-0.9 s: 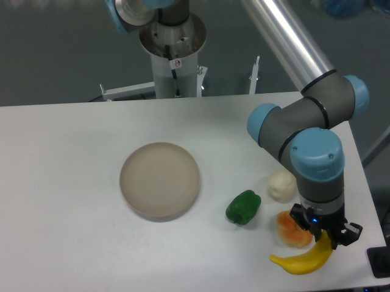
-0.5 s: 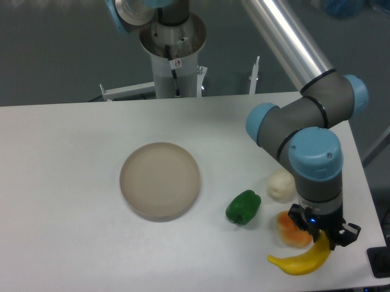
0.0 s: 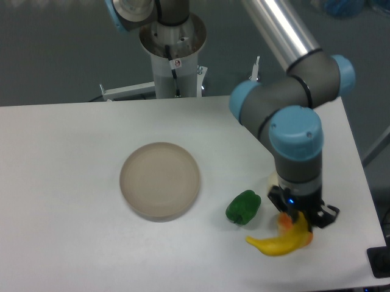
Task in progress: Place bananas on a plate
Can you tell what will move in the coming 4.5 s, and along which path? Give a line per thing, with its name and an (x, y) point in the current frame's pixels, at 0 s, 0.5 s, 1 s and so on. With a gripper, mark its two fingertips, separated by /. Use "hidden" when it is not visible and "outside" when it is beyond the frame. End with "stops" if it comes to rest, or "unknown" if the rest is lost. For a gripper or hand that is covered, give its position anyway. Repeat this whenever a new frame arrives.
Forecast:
yellow banana: (289, 234) (240, 201) (195, 187) (172, 184) (161, 184) stops
gripper: (310, 228)/(300, 224) (258, 191)/(249, 188) (204, 177)/(195, 174) (176, 172)/(168, 170) (175, 176)/(167, 174) (175, 177)/(167, 174) (176, 177)/(164, 174) (190, 183)/(159, 175) (244, 190)/(208, 186) (290, 188)/(252, 177)

